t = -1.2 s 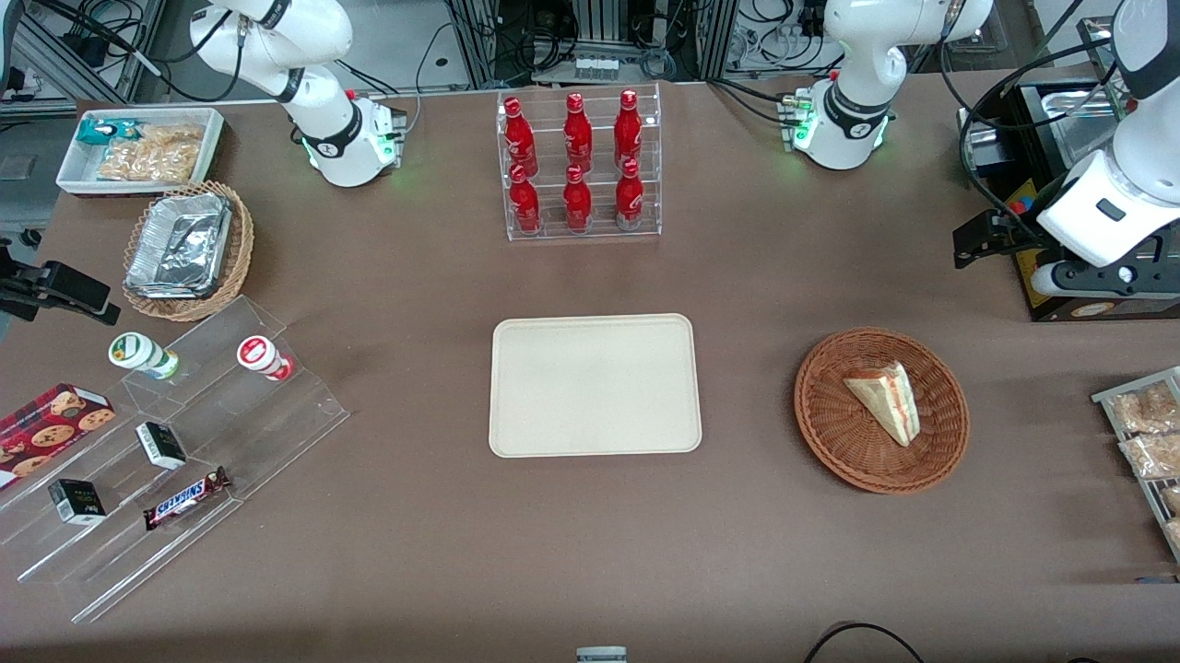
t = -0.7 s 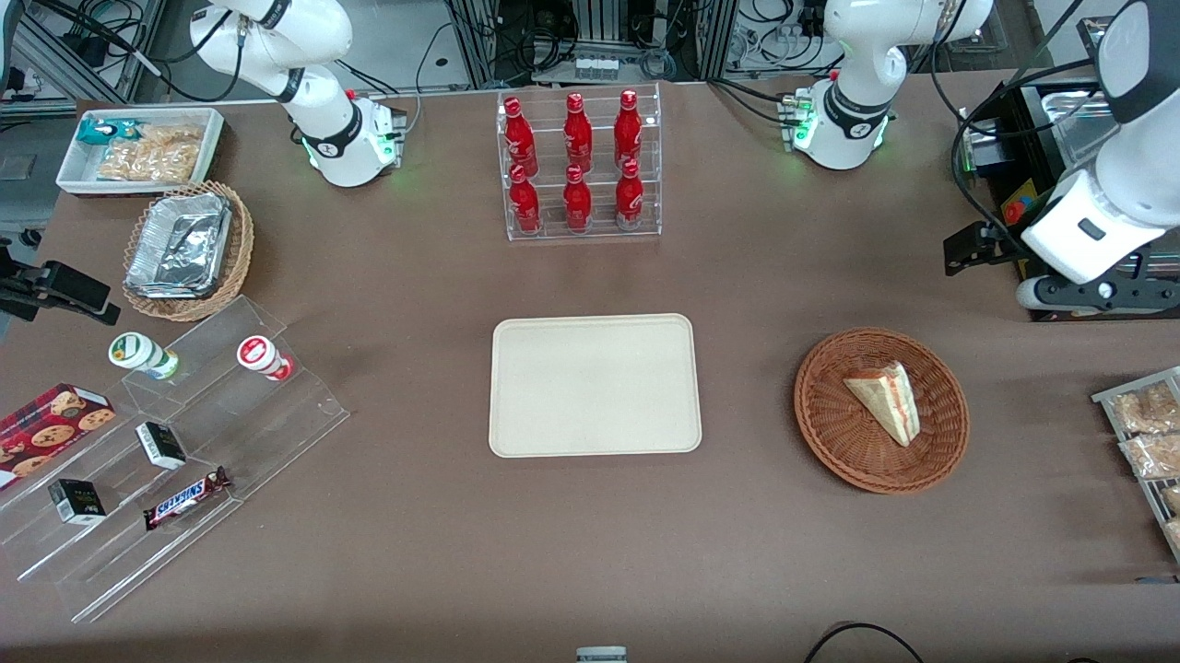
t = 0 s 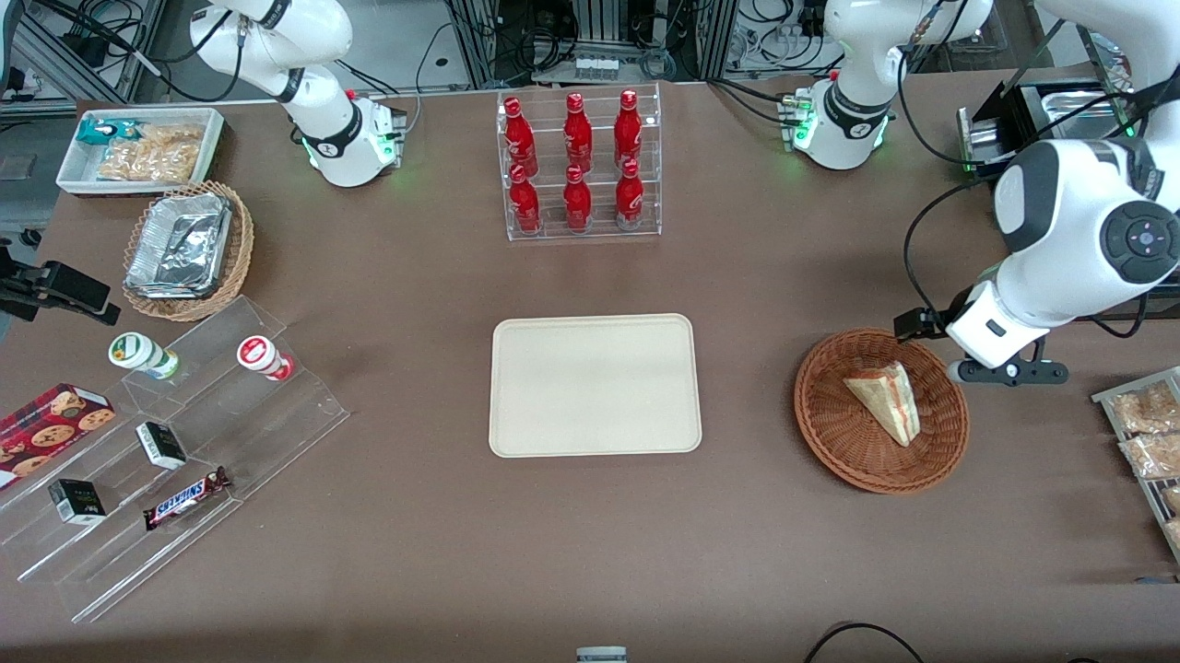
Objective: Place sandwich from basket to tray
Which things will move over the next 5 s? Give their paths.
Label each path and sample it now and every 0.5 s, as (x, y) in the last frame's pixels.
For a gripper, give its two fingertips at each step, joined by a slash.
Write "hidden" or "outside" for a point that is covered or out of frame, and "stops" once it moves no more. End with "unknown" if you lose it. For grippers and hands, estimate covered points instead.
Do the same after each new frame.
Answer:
wrapped triangular sandwich: (887, 400) (887, 400) (887, 400) (887, 400) (884, 401) (800, 401) (708, 399) (628, 387) (594, 387) stops
gripper: (902, 337)/(962, 338) (893, 371)/(943, 356) (883, 395)/(919, 365) (871, 403)/(897, 373) (879, 393)/(888, 386) (818, 383)/(828, 382) (702, 378)/(710, 378) (622, 365)/(631, 364) (592, 371)/(600, 370) (584, 373)/(604, 370) (564, 363)/(617, 356)

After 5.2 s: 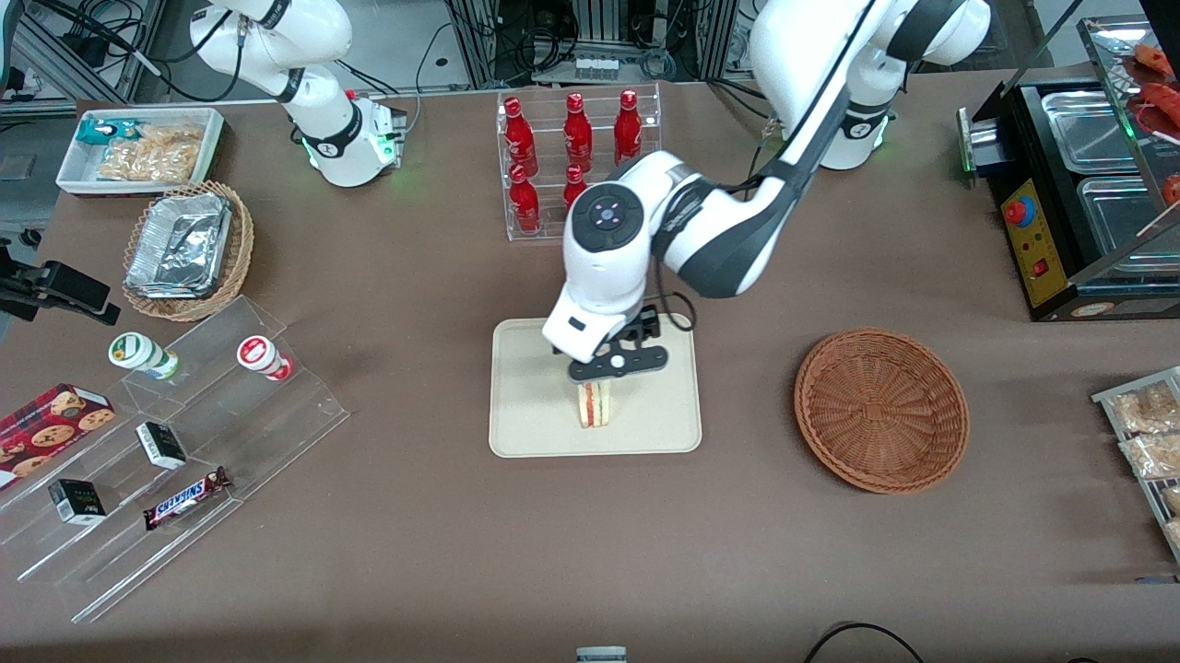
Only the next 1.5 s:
gripper: (579, 356)/(636, 345) (680, 359)/(736, 339) (805, 328)/(867, 314) (919, 267)/(991, 262)

